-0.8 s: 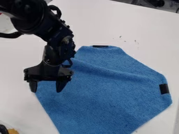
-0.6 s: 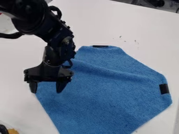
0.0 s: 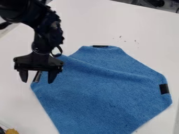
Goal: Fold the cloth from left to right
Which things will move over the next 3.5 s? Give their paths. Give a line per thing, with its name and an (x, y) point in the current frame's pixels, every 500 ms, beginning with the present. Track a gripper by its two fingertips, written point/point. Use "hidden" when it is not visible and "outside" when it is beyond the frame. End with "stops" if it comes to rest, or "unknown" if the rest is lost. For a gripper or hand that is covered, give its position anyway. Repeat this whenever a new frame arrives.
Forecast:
blue cloth: (98, 94) (98, 94) (96, 93) (94, 93) (74, 89) (60, 86) (66, 85) (70, 87)
robot gripper: (25, 82)/(50, 83) (27, 73)/(48, 75) (29, 75)/(42, 76) (30, 77)/(37, 77) (13, 77)/(16, 77) (2, 68)/(4, 68) (30, 64)/(33, 64) (58, 74)/(60, 74)

